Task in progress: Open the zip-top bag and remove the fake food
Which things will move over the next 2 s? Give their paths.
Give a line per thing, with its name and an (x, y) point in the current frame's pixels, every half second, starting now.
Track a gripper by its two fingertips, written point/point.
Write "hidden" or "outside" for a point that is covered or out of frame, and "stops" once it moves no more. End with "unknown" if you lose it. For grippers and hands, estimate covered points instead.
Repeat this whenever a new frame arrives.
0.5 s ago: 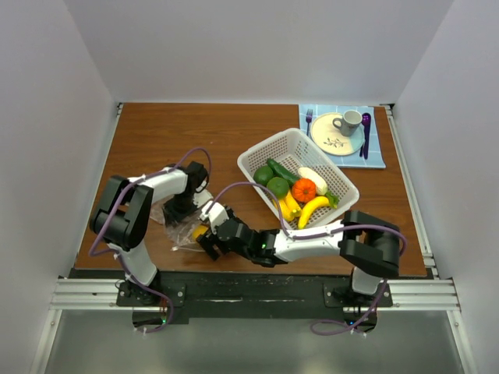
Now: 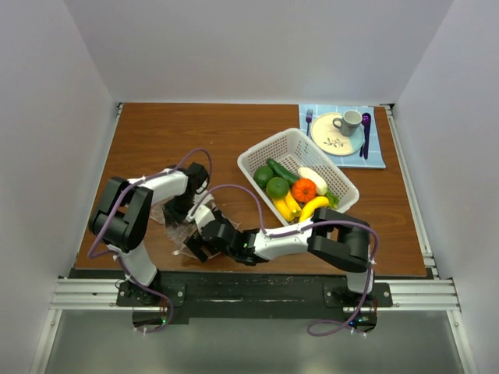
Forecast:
clear zip-top bag: (187, 224) (186, 223) (206, 203) (214, 190) (218, 187)
round yellow fake fruit: hidden (207, 223) (259, 184) (292, 197) (292, 198)
robot's left gripper: (170, 226)/(170, 226) (170, 225)/(170, 225) (172, 218)/(172, 218) (191, 154)/(211, 169) (173, 170)/(196, 187)
robot's right gripper: (194, 247)/(212, 226) (209, 233)/(218, 224) (241, 209)/(252, 203) (287, 182)/(317, 178) (307, 185)/(339, 183)

